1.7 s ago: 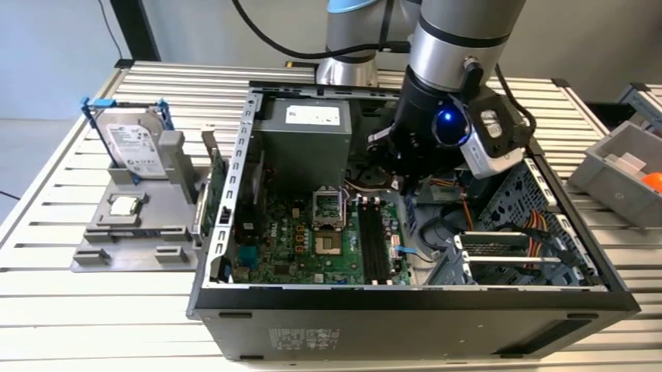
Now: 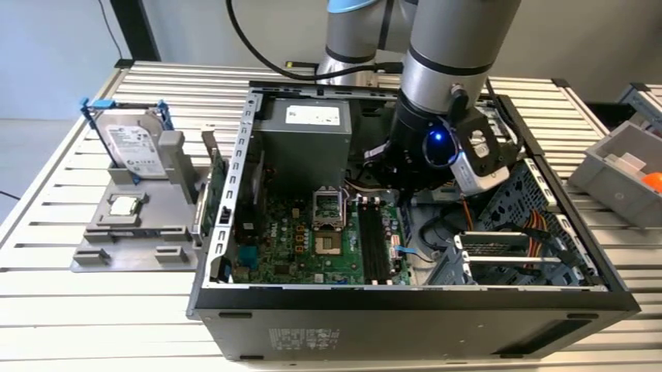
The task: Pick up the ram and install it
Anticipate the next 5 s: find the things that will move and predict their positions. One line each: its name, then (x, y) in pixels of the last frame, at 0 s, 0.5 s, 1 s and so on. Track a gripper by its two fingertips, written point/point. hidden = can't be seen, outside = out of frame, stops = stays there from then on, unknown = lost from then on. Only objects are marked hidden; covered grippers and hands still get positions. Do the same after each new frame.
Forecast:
ram stick: (404, 208) (403, 210) (402, 213) (401, 216) (400, 219) (399, 222) (397, 225) (395, 228) stops
gripper: (403, 203)/(403, 203) (402, 204)/(402, 204) (402, 207)/(402, 207) (400, 211)/(400, 211) (399, 214)/(399, 214) (398, 217)/(398, 217) (398, 220)/(398, 220) (397, 222)/(397, 222) (396, 224)/(396, 224) stops

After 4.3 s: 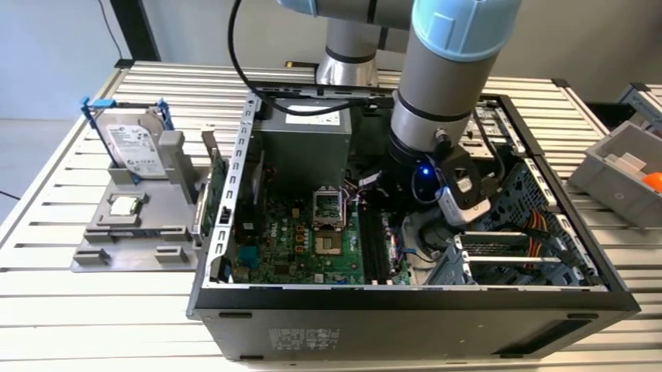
gripper: (396, 224)/(396, 224) (394, 226)/(394, 226) (393, 228)/(393, 228) (393, 228)/(393, 228) (392, 229)/(392, 229) (391, 230)/(391, 230) (390, 231)/(390, 231) (389, 232)/(389, 232) stops

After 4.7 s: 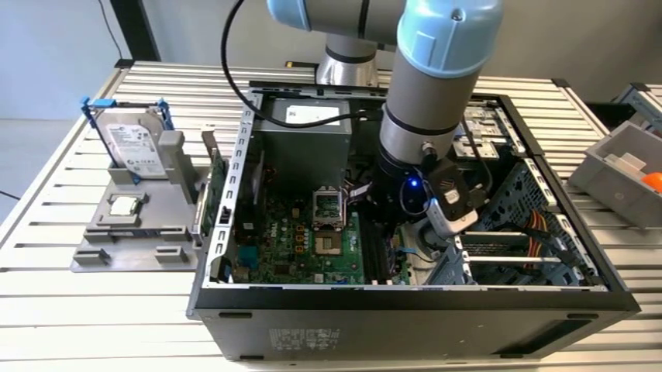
gripper: (387, 235)/(387, 235) (386, 235)/(386, 235) (386, 237)/(386, 237) (385, 236)/(385, 236) (385, 236)/(385, 236) (385, 236)/(385, 236) (385, 236)/(385, 236) (385, 236)/(385, 236) (385, 236)/(385, 236) (384, 238)/(384, 238) (413, 234)/(356, 234)

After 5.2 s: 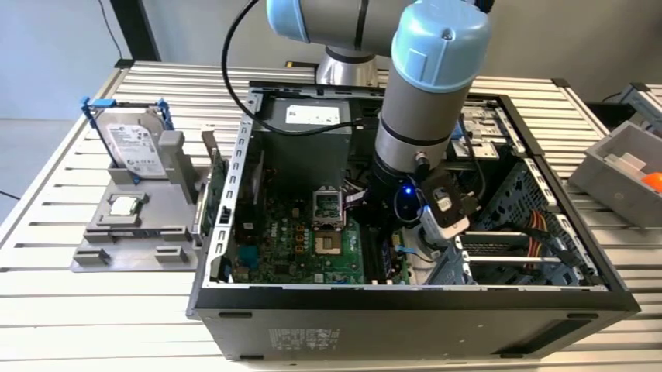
gripper: (413, 234)/(356, 234) (416, 228)/(357, 227) (419, 221)/(359, 220) (387, 226)/(387, 226) stops

